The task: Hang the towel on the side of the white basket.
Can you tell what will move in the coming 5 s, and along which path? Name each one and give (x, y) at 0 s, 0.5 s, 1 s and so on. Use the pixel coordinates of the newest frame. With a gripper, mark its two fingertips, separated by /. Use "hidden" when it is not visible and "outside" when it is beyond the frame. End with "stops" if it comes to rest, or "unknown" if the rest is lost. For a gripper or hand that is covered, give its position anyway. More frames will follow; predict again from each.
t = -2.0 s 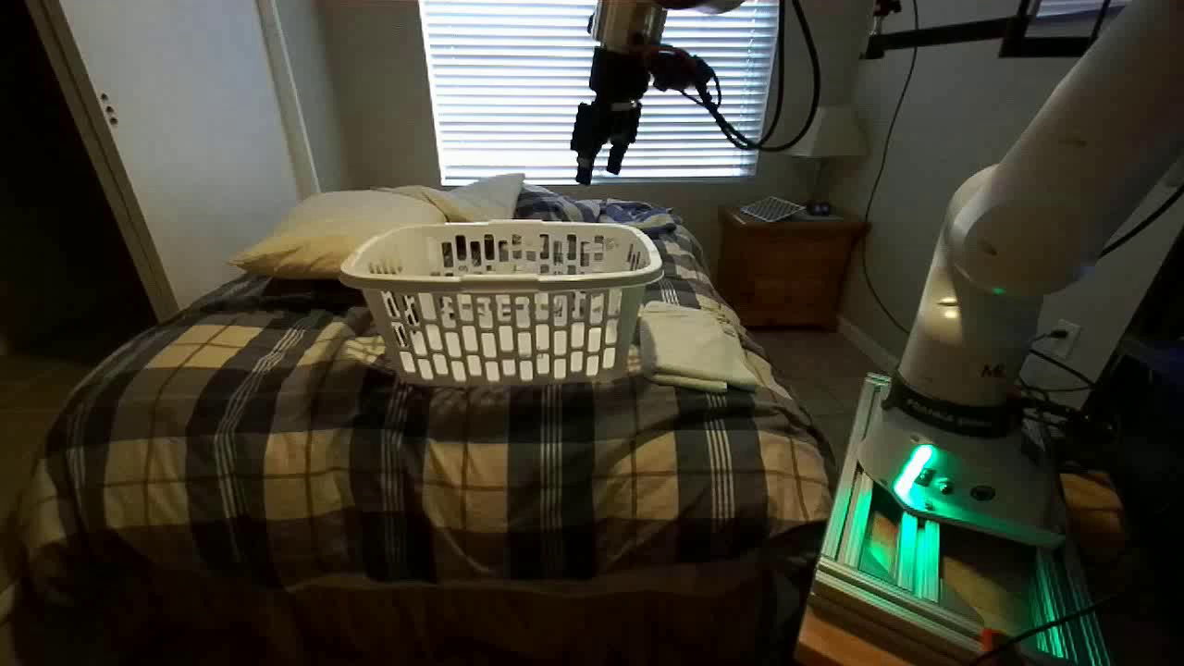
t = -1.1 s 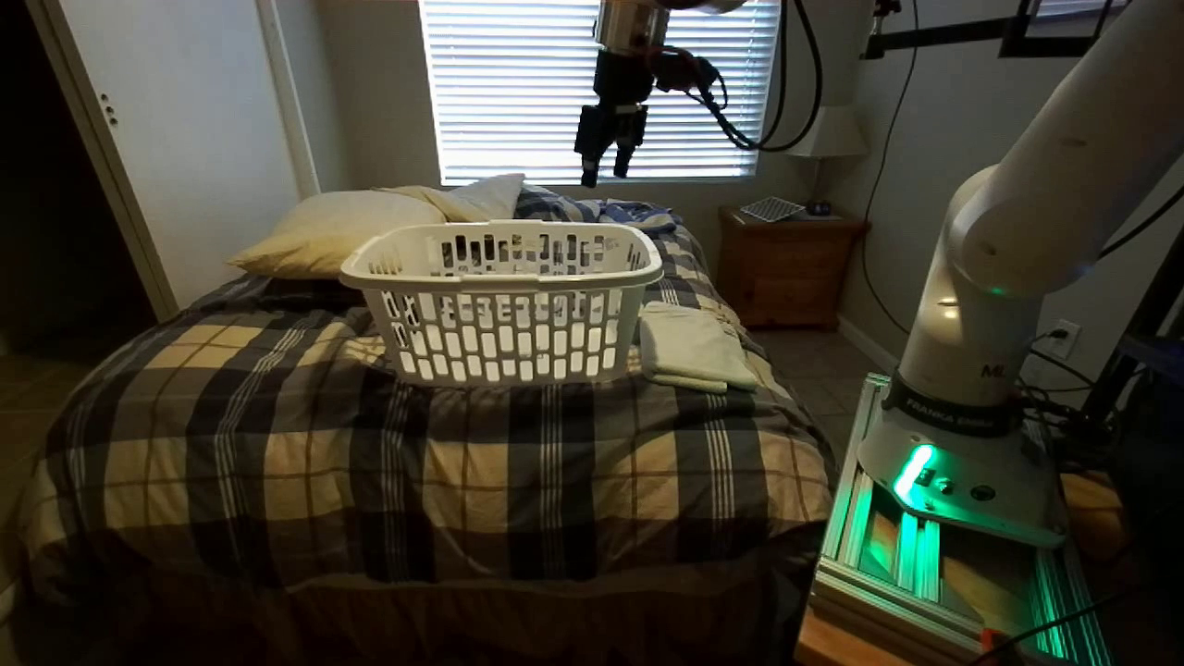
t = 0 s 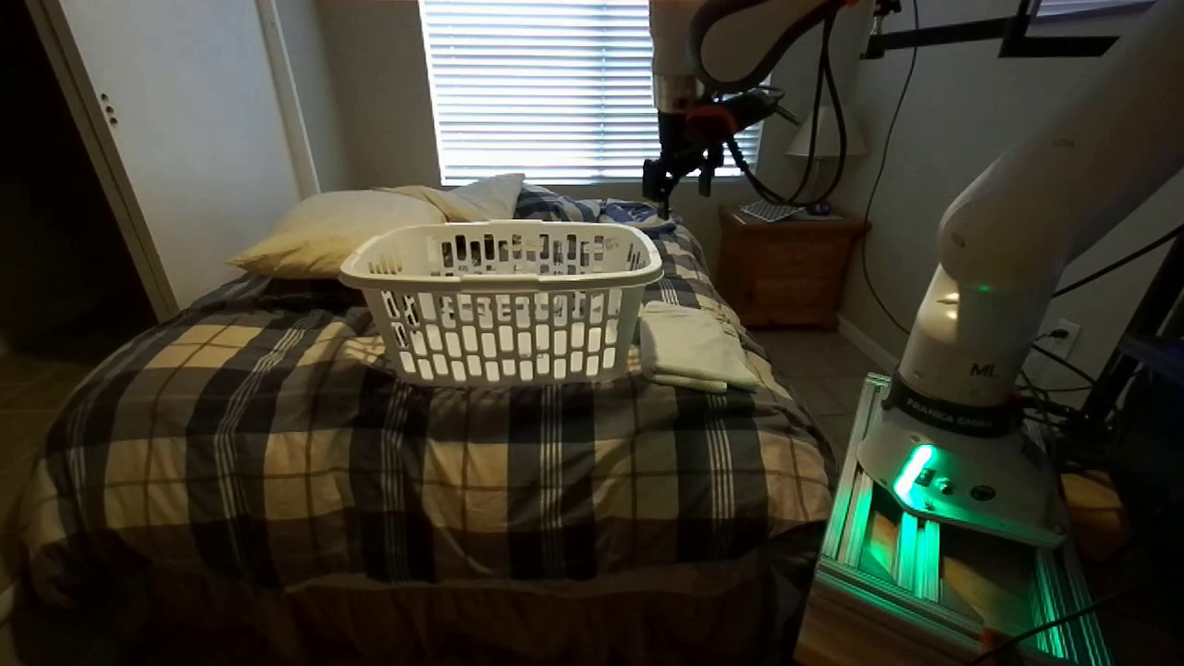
gripper: (703, 194)/(665, 215) (702, 195)/(664, 216) (702, 195)/(664, 216) (710, 184)/(675, 212) (706, 198)/(671, 221) (723, 213)/(690, 233) (723, 211)/(691, 231) (723, 211)/(691, 231) (713, 231)/(680, 251) (689, 294)/(653, 313) (690, 312)/(657, 338)

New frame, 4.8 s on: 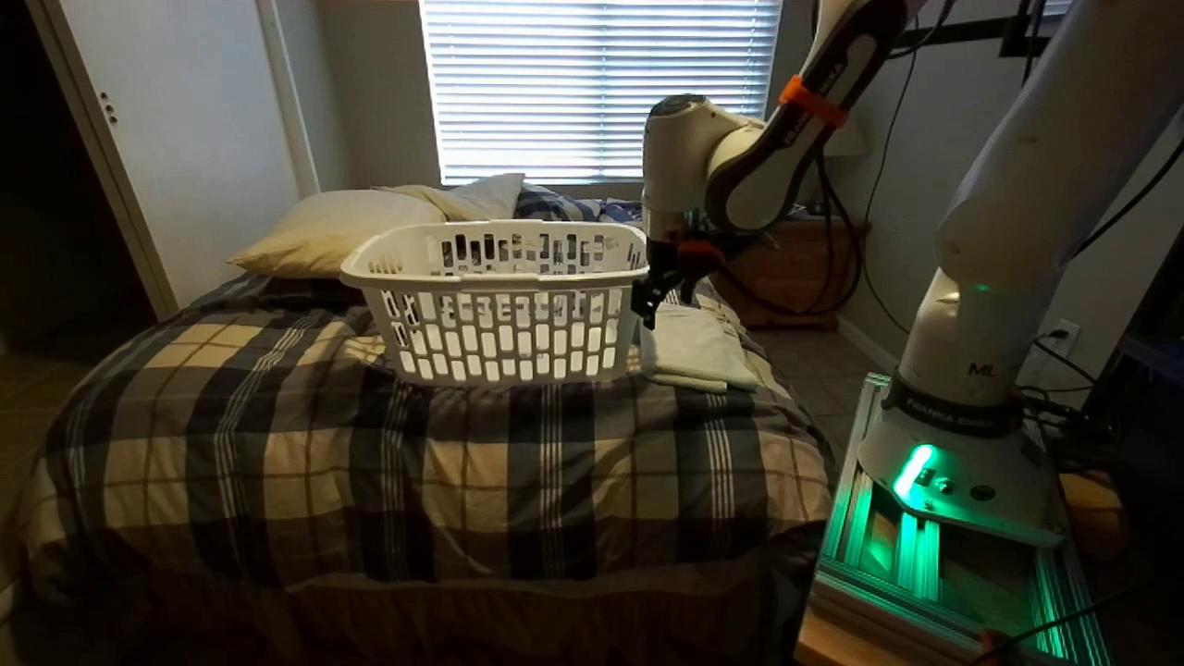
pale green towel: (694, 346) (694, 346) (694, 346) (694, 346) (694, 346) (695, 346) (701, 346) (710, 337) (712, 310) (709, 296) (705, 290)
gripper: (683, 303)/(650, 326) (699, 326)/(668, 354) (705, 343)/(676, 373) (689, 352)/(660, 382) (678, 368)/(661, 386) (677, 375)/(673, 378) (699, 364)/(695, 367) (722, 325)/(718, 328) (724, 268)/(720, 270) (717, 237)/(712, 239) (716, 236)/(712, 238)

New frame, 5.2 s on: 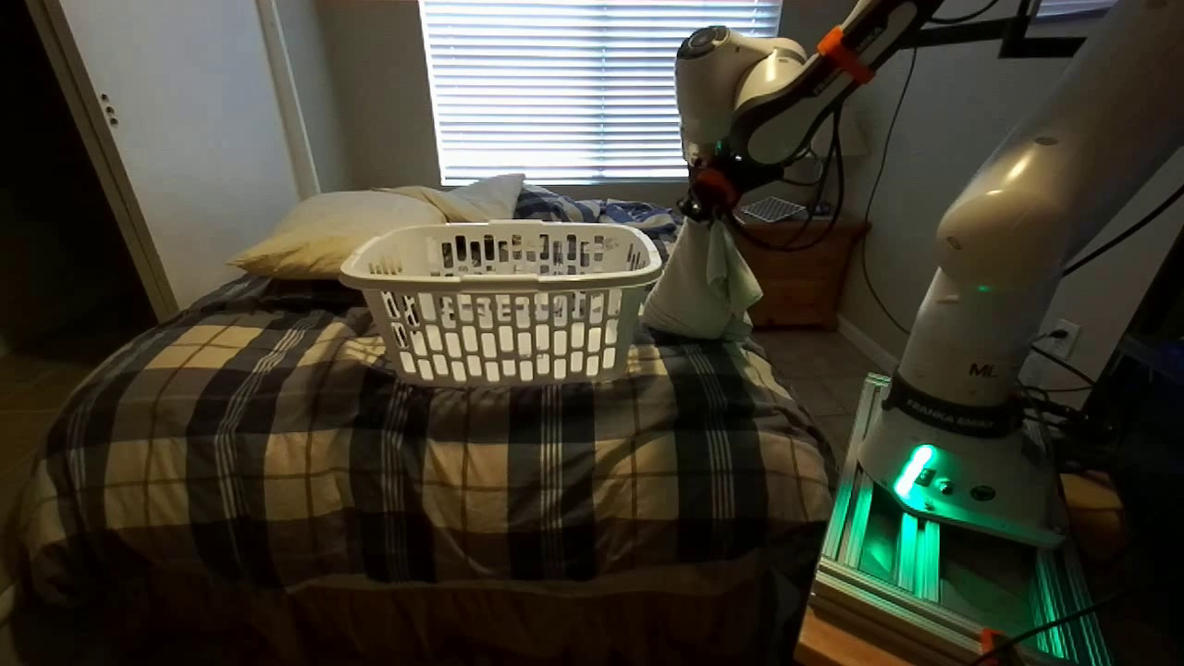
pale green towel: (703, 287) (701, 273) (694, 261) (681, 247) (665, 235) (648, 229) (637, 232) (629, 235) (636, 266) (638, 277) (638, 276)
gripper: (715, 225)/(711, 227) (715, 193)/(710, 194) (709, 173)/(703, 174) (688, 160)/(683, 161) (656, 140)/(652, 140) (628, 148)/(624, 148) (614, 175)/(610, 175) (592, 180)/(588, 179) (596, 190)/(572, 187) (622, 177)/(579, 180) (677, 153)/(631, 167)

